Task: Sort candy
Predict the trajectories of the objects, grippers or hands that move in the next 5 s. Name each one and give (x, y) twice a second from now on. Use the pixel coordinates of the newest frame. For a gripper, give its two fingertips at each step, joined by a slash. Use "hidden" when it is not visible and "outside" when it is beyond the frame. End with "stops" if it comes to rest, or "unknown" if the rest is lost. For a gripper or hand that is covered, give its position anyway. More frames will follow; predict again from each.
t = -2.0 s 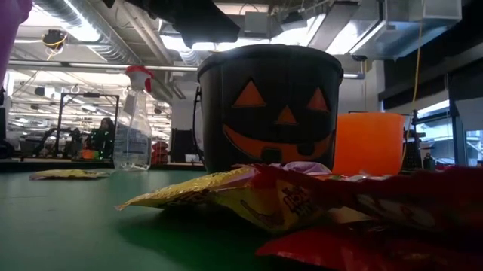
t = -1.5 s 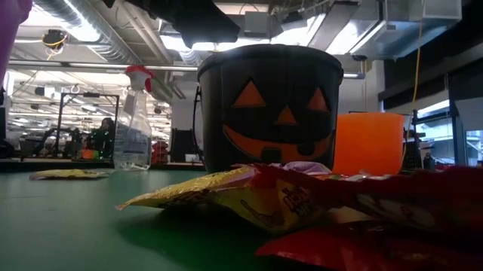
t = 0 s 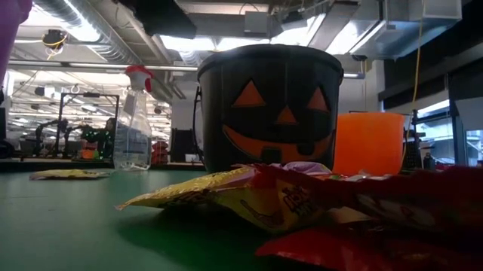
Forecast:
green candy in clear wrapper: hidden hidden hidden hidden hidden hidden hidden hidden (415, 139) (374, 85) (319, 20)
robot's left gripper: (195, 34)/(196, 29) (192, 40)/(193, 35) (192, 41)/(194, 37) (197, 53)/(198, 50) (198, 55)/(200, 52) (199, 58)/(201, 55) (201, 60)/(203, 57) stops
robot's right gripper: outside outside (263, 1)/(260, 5) (291, 30)/(281, 38) (413, 75)/(401, 86) outside outside outside (421, 143)/(420, 144) (370, 86)/(370, 86) (318, 2)/(318, 3)

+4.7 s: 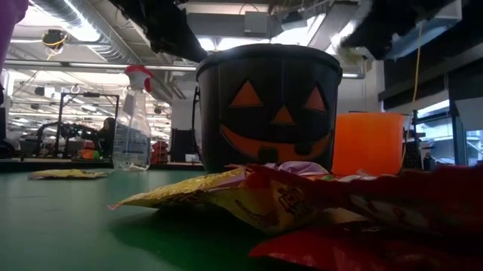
green candy in clear wrapper: (346, 49) (306, 13) (287, 26) hidden hidden hidden hidden hidden hidden hidden hidden
robot's left gripper: (203, 59)/(206, 55) (204, 58)/(206, 54) (211, 47)/(214, 42) (218, 33)/(222, 27) (218, 34)/(221, 28) (215, 40)/(219, 33) (191, 79)/(194, 78) (170, 101)/(172, 102) (161, 96)/(162, 93) (160, 101)/(161, 98) (160, 101)/(161, 98)
robot's right gripper: (341, 37)/(341, 38) outside (283, 15)/(283, 15) (277, 41)/(277, 41) (275, 45)/(275, 46) (272, 37)/(271, 44) (259, 35)/(261, 43) (242, 70)/(247, 75) (235, 105)/(239, 108) (237, 140)/(242, 143) (235, 159)/(244, 157)

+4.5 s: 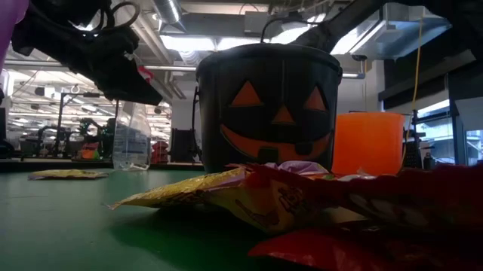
red candy packet: hidden hidden hidden hidden hidden hidden (345, 73) (355, 83) (353, 94) hidden hidden
robot's right gripper: (237, 140)/(242, 143) (235, 159)/(244, 157) (240, 159)/(240, 159) (244, 121)/(244, 121) (275, 79)/(275, 79) (317, 50)/(317, 50) (347, 69)/(347, 69) (369, 82)/(369, 82) (364, 105)/(364, 105) (362, 119)/(367, 119) (323, 79)/(329, 85)

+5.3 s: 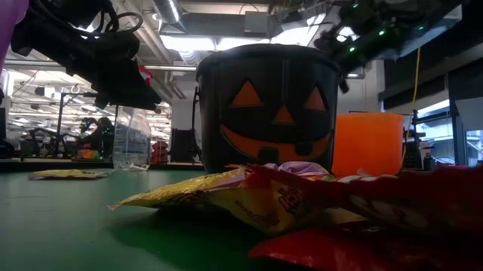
robot's right gripper: (295, 81)/(301, 87) (262, 104)/(268, 108) (237, 139)/(244, 143) (245, 158)/(252, 159) (253, 164)/(256, 164) (259, 161)/(259, 161) (244, 139)/(246, 139) (246, 156)/(252, 155) (255, 167)/(258, 166) (259, 150)/(259, 150) (259, 103)/(259, 103)

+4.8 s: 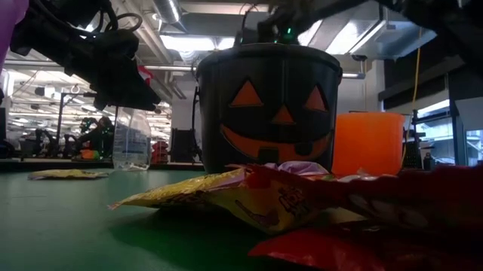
black jack-o'-lantern bucket: (269, 108) (269, 108) (269, 108) (269, 108) (269, 108) (260, 107) stops
robot's left gripper: (156, 107)/(159, 101) (156, 107)/(159, 101) (156, 107)/(159, 100) (156, 106)/(160, 99) (165, 91)/(169, 81) stops
robot's right gripper: (255, 122)/(255, 122) (267, 78)/(267, 78) (302, 100)/(302, 100) (303, 128)/(303, 129) (293, 150)/(294, 151) (280, 175)/(282, 174) (289, 180)/(289, 179) (301, 147)/(301, 147) (301, 100)/(301, 100) (290, 43)/(290, 43) (273, 49)/(273, 49)

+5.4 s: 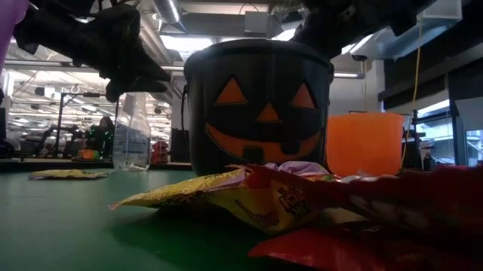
yellow candy packet: (69, 175) (69, 175) (69, 175) (69, 175) (69, 175) (72, 172) (84, 143) (98, 107) (93, 25) hidden hidden
robot's left gripper: (167, 86)/(170, 78) (156, 79)/(158, 73) (103, 123)/(101, 117) (84, 153)/(72, 151) (82, 174)/(66, 177) (81, 180)/(67, 184) (81, 174)/(77, 175) (97, 121)/(95, 120) (103, 36)/(101, 31) outside outside

